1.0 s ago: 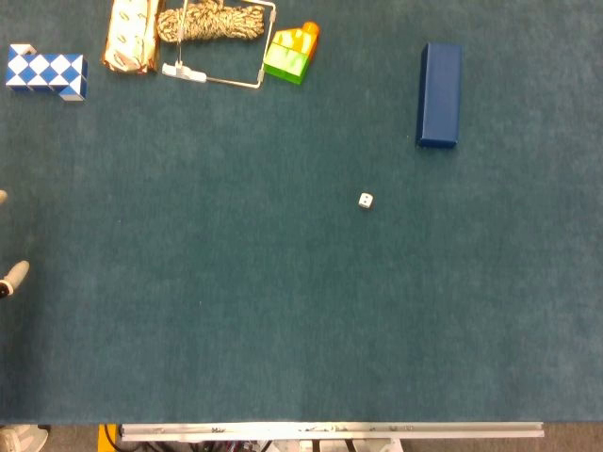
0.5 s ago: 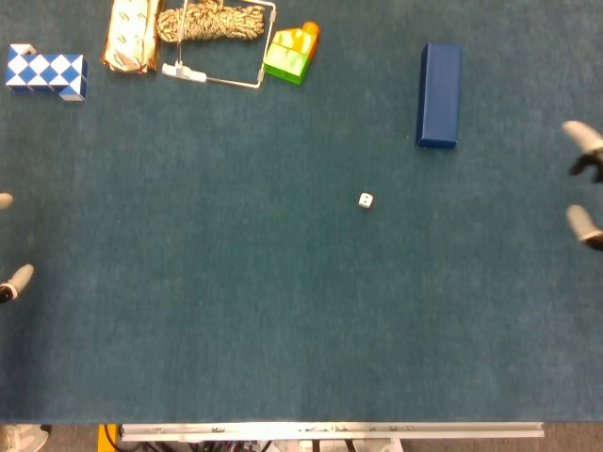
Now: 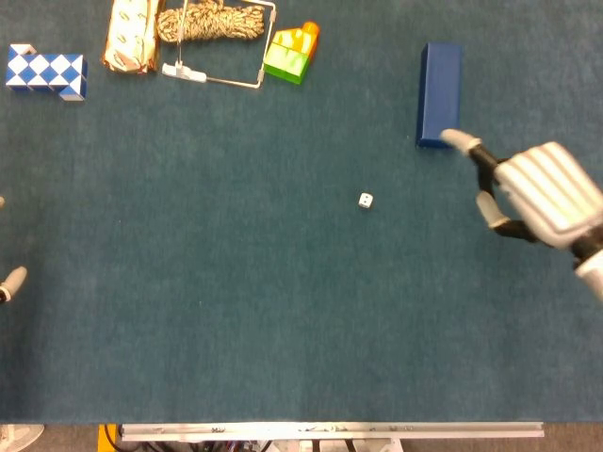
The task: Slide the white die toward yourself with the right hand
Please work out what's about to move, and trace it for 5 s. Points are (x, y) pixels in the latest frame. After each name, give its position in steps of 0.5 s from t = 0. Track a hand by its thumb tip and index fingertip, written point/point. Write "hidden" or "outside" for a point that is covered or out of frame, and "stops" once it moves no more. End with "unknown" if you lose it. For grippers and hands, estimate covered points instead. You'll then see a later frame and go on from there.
white die: (366, 201) (366, 201) (366, 201) (366, 201) (363, 208) (357, 222) (357, 223) (356, 230) (358, 240) stops
right robot hand: (481, 196)/(445, 135) (411, 196)/(367, 163) (396, 201)/(362, 178) (397, 205)/(367, 186) (396, 217)/(365, 198) (390, 237)/(355, 219) (393, 229)/(359, 212) (389, 239)/(355, 221) (395, 252)/(359, 232) (467, 201)/(429, 159) outside

